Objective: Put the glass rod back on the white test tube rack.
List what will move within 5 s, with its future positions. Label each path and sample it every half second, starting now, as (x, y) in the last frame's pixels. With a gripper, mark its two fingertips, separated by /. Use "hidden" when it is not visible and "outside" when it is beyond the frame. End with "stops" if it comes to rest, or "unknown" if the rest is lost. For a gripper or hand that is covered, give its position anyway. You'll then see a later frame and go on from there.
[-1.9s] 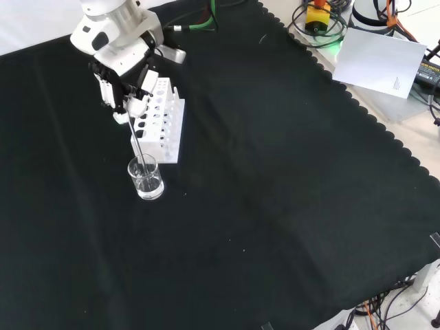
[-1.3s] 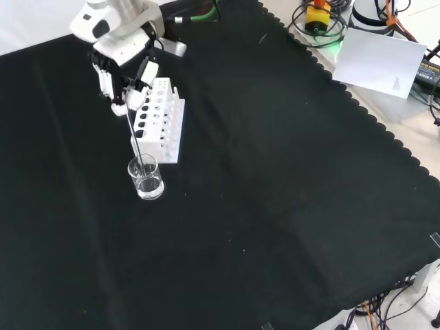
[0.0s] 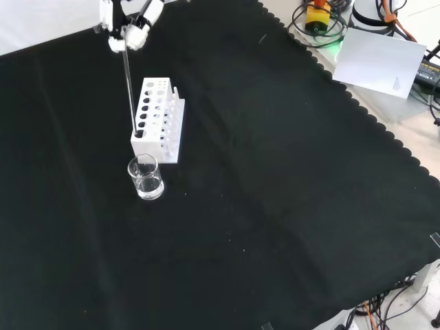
glass rod: (129, 82) (126, 67) (125, 57) (130, 55) (138, 56) (142, 59) (138, 62) (136, 64) (138, 67) (138, 70) (137, 72)
robot gripper: (121, 49)/(130, 47) (118, 34)/(127, 33) (116, 24)/(126, 22) (122, 22)/(131, 21) (130, 25)/(139, 24) (133, 28)/(142, 27) (129, 32)/(138, 30) (126, 34)/(135, 32) (128, 38)/(136, 36) (128, 40)/(136, 38) (127, 43)/(136, 40)

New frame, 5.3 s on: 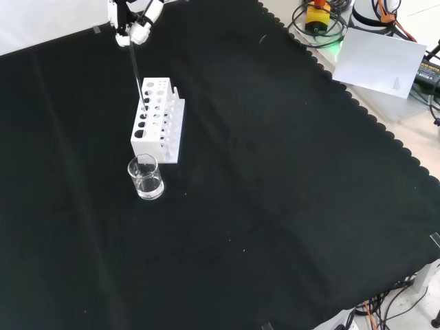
glass rod: (137, 73) (138, 81) (140, 89) (142, 97) (142, 99) (143, 100) stops
robot gripper: (126, 44)/(135, 41) (128, 53)/(136, 50) (129, 61)/(137, 58) (130, 70)/(138, 67) (131, 72)/(139, 69) (132, 74)/(140, 71) (133, 76)/(142, 73) (131, 73)/(140, 71) (131, 75)/(143, 73) (129, 77)/(143, 74) (125, 76)/(142, 72)

